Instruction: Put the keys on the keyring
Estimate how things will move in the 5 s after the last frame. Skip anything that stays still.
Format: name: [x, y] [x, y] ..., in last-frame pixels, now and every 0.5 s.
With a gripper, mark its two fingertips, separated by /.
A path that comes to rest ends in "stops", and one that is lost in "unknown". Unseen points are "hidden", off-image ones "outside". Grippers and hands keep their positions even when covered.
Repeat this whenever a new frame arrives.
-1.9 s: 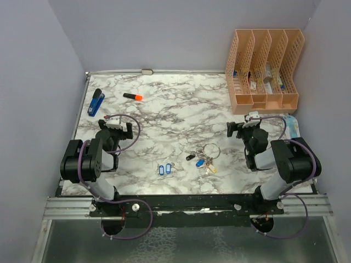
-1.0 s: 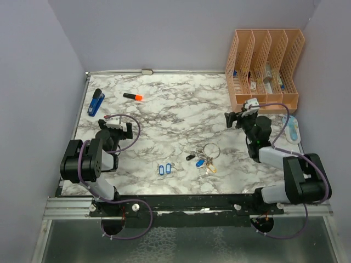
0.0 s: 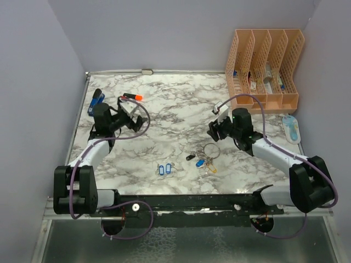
robot's left gripper: [136, 105]/[148, 118] [161, 133]/[166, 148] [169, 145]/[175, 161] [169, 149]/[175, 163] [172, 153]/[177, 165] [173, 155]/[177, 163] [174, 149]/[178, 158] [172, 148]/[177, 158] [176, 134]/[177, 146] [168, 115]/[169, 122] [170, 143]/[171, 152]
robot's right gripper: [208, 131]/[215, 125] [208, 133]/[215, 127] [208, 133]/[214, 127] [208, 132]/[214, 127] [208, 131]/[213, 126] [208, 133]/[213, 128] [208, 133]/[214, 129] [208, 133]/[214, 128] [208, 132]/[214, 127] [207, 136]/[211, 133] [201, 142]/[203, 139]

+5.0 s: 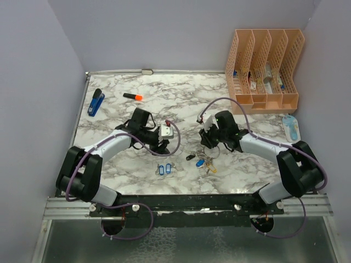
large keyring with keys: [205, 158] [205, 158] [205, 158] [205, 158] [205, 158] [205, 158] [205, 158] [205, 158] [205, 158] [213, 150] [214, 148]
key with blue tag: [170, 168] [170, 168] [170, 168] [170, 168] [170, 168] [171, 168] [179, 165] [183, 165] [184, 165] stops
robot's left gripper: [170, 144]/[170, 153] [171, 150]/[170, 160] [175, 152]/[174, 161] [178, 154]/[176, 163] [170, 158]/[169, 164] [171, 165]/[171, 166] [179, 162]/[179, 162] [187, 160]/[187, 164] [189, 161]/[189, 165] [191, 160]/[191, 165] [188, 152]/[190, 160]
robot's right gripper: [201, 143]/[203, 139] [200, 146]/[202, 144] [200, 146]/[201, 145] [200, 146]/[201, 145] [201, 146]/[201, 145] [201, 145]/[202, 145] [202, 145]/[202, 144] [203, 143]/[204, 143] [204, 142]/[205, 142] [217, 133]/[218, 132] [218, 131]/[218, 131]

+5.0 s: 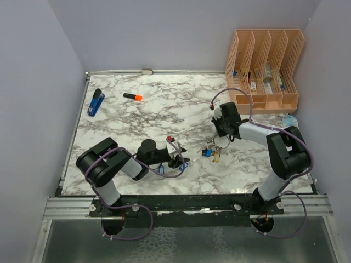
large keyring with keys: [214, 148] [214, 148] [214, 148] [214, 148] [214, 148] [215, 149] [221, 132] [217, 134] [195, 149] [196, 140] [198, 137]
key with blue tag: [186, 165] [186, 165] [186, 165] [186, 164] [186, 163] [189, 155] [193, 135] [193, 113] [192, 113] [192, 122] [197, 118]
robot's left gripper: [188, 152]/[190, 160] [188, 152]/[191, 160] [190, 154]/[193, 162] [192, 156]/[194, 163] [193, 159]/[193, 159] [195, 155]/[195, 155] [201, 126]/[201, 126] [200, 103]/[200, 103] [195, 110]/[195, 110] [195, 118]/[195, 118] [199, 113]/[199, 113]
robot's right gripper: [218, 131]/[218, 131] [218, 131]/[218, 131] [217, 130]/[217, 130] [217, 130]/[217, 130] [216, 130]/[217, 130] [218, 132]/[218, 132] [223, 117]/[224, 116] [222, 117]/[223, 117] [199, 131]/[199, 131] [196, 124]/[197, 124] [200, 120]/[200, 120]

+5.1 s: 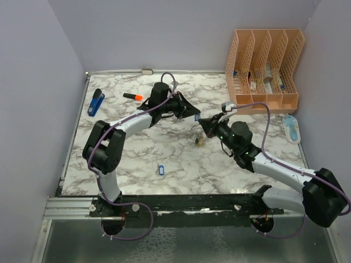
large keyring with keys: [199, 136] [201, 133] [194, 134] [198, 130] [194, 131] [196, 130] [201, 129] [205, 130] [205, 131] [201, 132] [195, 128]
robot's right gripper: [199, 120]/[200, 119] [201, 117]/[202, 117] [198, 116]/[198, 116] [199, 114]/[199, 114] [198, 114]/[199, 114] [198, 113]/[199, 113] [202, 114]/[202, 114] [206, 115]/[206, 115] [204, 114]/[205, 114] [201, 113]/[201, 113] [199, 114]/[200, 114]

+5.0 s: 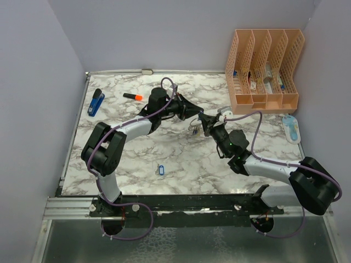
large keyring with keys: [195, 128] [196, 130] [194, 129] [196, 129] [198, 131] [198, 130] [198, 130] [198, 130] [197, 131] [197, 135] [200, 133]
key with blue tag: hidden [202, 113] hidden hidden hidden hidden [202, 113] [202, 114] [201, 116] [199, 134] [201, 136]
robot's left gripper: [203, 110]/[203, 110] [203, 110]/[203, 109] [204, 109]/[204, 109] [204, 110]/[204, 110] [204, 110]/[204, 110] [204, 110]/[204, 110] [205, 110]/[205, 109] [205, 110]/[205, 109] [204, 109]/[204, 109] [204, 110]/[206, 105] [191, 108]/[196, 103]

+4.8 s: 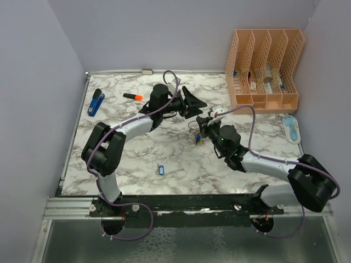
large keyring with keys: [197, 135] [205, 131] [207, 131] [208, 138] [209, 141] [210, 140] [210, 140] [210, 140] [213, 139] [218, 139] [218, 139]
key with blue tag: [199, 138] [203, 135] [208, 131] [210, 133] [211, 133] [212, 133] [212, 133] [213, 132] [216, 130] stops
key with blue tag: [160, 170] [160, 170] [160, 170] [160, 170] hidden hidden [166, 175] [165, 174] [169, 174] [186, 167] [188, 168]
robot's left gripper: [202, 111]/[206, 105] [177, 104]/[184, 105] [179, 133]/[181, 141] [161, 151]/[161, 161] [163, 164]/[162, 174] [163, 166]/[162, 175] [162, 170]/[161, 177] [161, 170]/[161, 176] [167, 172]/[167, 172] [184, 166]/[184, 166] [189, 161]/[189, 167]
robot's right gripper: [198, 118]/[198, 118] [212, 116]/[212, 116] [213, 124]/[214, 124] [210, 128]/[210, 128] [211, 129]/[211, 129] [214, 129]/[215, 129] [214, 129]/[215, 129] [215, 129]/[216, 129] [219, 128]/[220, 128] stops

